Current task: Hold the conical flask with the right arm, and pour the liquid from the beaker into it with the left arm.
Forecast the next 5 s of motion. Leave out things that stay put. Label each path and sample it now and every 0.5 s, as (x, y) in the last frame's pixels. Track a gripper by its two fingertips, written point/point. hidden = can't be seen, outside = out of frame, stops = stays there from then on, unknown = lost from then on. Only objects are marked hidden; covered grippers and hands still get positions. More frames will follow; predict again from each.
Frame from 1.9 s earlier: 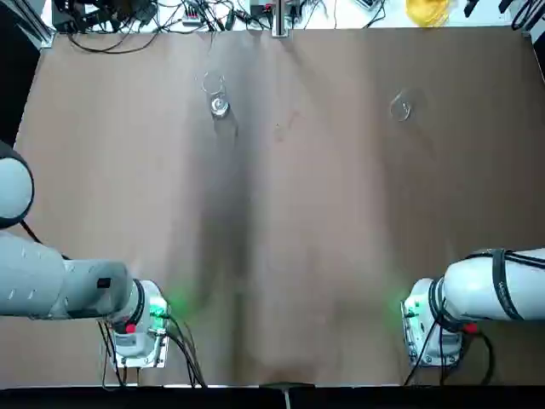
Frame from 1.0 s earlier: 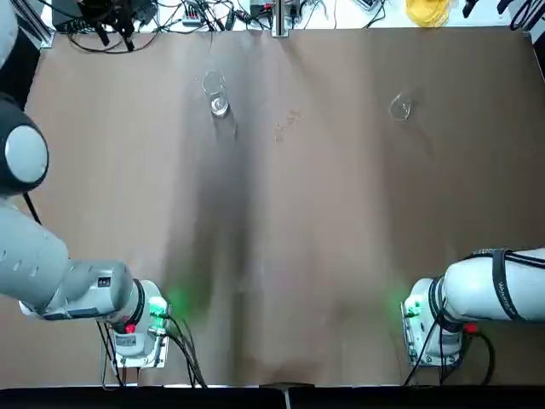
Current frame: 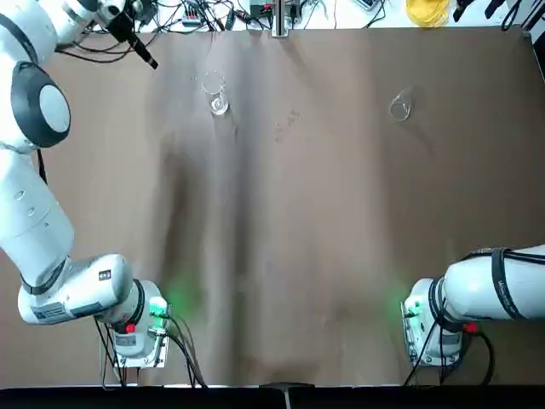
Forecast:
left gripper: (152, 64)/(156, 68) (169, 67)/(172, 81) (187, 70)/(188, 93) (196, 79)/(195, 103) (204, 79)/(203, 103) (211, 79)/(211, 104) (215, 75)/(216, 98) (216, 81)/(217, 101) (219, 81)/(220, 102) stops
right gripper: (456, 20)/(488, 17) (449, 26)/(474, 23) (442, 32)/(461, 29) (441, 40)/(449, 39) (434, 42)/(434, 57) (427, 47)/(431, 65) (424, 56)/(427, 77) (419, 70)/(421, 93) (413, 79)/(416, 101) (409, 82)/(411, 101) (406, 84)/(409, 100)

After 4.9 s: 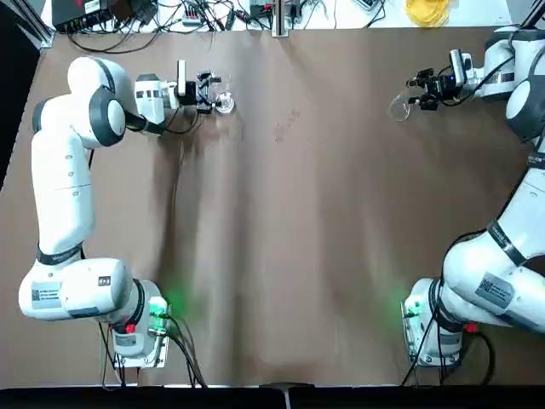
clear glass beaker: (222, 94) (222, 94) (222, 92) (222, 77) (228, 59) (240, 61) (245, 64) (245, 59) (248, 60) (253, 68) (256, 73)
clear conical flask: (403, 103) (403, 107) (399, 102) (383, 97) (349, 94) (313, 97) (292, 103) (288, 104) (286, 103) (282, 104) (281, 107)
left gripper: (221, 79)/(221, 104) (222, 79)/(222, 104) (222, 78)/(222, 102) (222, 64)/(223, 89) (227, 47)/(229, 72) (238, 48)/(240, 72) (244, 48)/(244, 73) (244, 45)/(244, 70) (246, 46)/(244, 71) (253, 53)/(249, 79) (256, 57)/(252, 83)
right gripper: (406, 84)/(409, 101) (406, 87)/(407, 97) (402, 81)/(403, 92) (385, 75)/(385, 86) (348, 71)/(349, 82) (312, 73)/(312, 84) (288, 78)/(287, 88) (285, 79)/(283, 89) (283, 78)/(281, 89) (281, 80)/(278, 90) (278, 82)/(276, 93)

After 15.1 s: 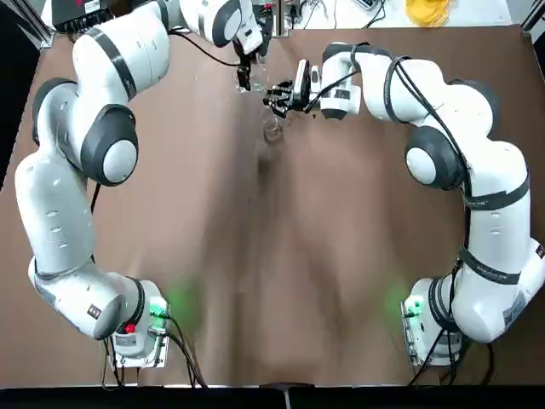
clear glass beaker: (252, 80) (253, 81) (252, 81) (250, 78) (255, 75) (252, 61) (239, 55) (229, 65) (220, 76) (217, 87) (218, 86)
clear conical flask: (272, 118) (272, 118) (272, 118) (272, 118) (272, 118) (285, 102) (316, 86) (351, 89) (387, 92) (413, 100) (417, 111)
left gripper: (255, 63)/(248, 90) (255, 65)/(249, 91) (255, 65)/(249, 91) (253, 62)/(247, 88) (256, 60)/(253, 85) (251, 46)/(248, 71) (238, 40)/(233, 64) (228, 52)/(225, 75) (219, 63)/(217, 87) (217, 74)/(216, 98) (215, 74)/(215, 97)
right gripper: (267, 91)/(263, 101) (267, 91)/(263, 101) (267, 91)/(263, 101) (267, 91)/(263, 101) (267, 91)/(263, 101) (282, 76)/(279, 86) (314, 61)/(311, 71) (352, 65)/(350, 75) (389, 68)/(389, 79) (417, 77)/(418, 87) (422, 88)/(423, 99)

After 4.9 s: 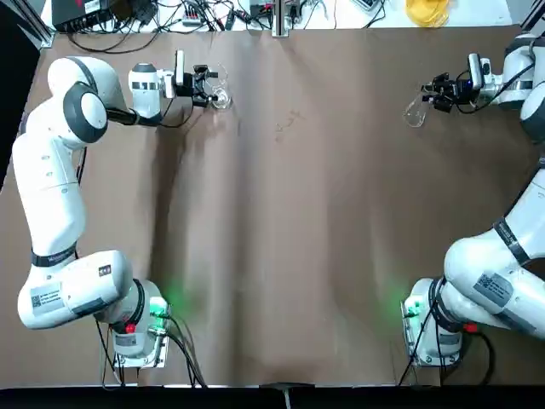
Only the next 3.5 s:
left gripper: (218, 75)/(217, 98) (208, 70)/(210, 95) (190, 69)/(190, 92) (164, 47)/(167, 66) (144, 33)/(153, 49) (133, 32)/(151, 43) (121, 30)/(149, 37) (116, 30)/(145, 35)
right gripper: (422, 88)/(422, 98) (422, 87)/(424, 102) (428, 83)/(430, 102) (445, 62)/(448, 79) (449, 44)/(454, 57) (435, 31)/(444, 36) (421, 17)/(433, 14) (417, 12)/(436, 6)

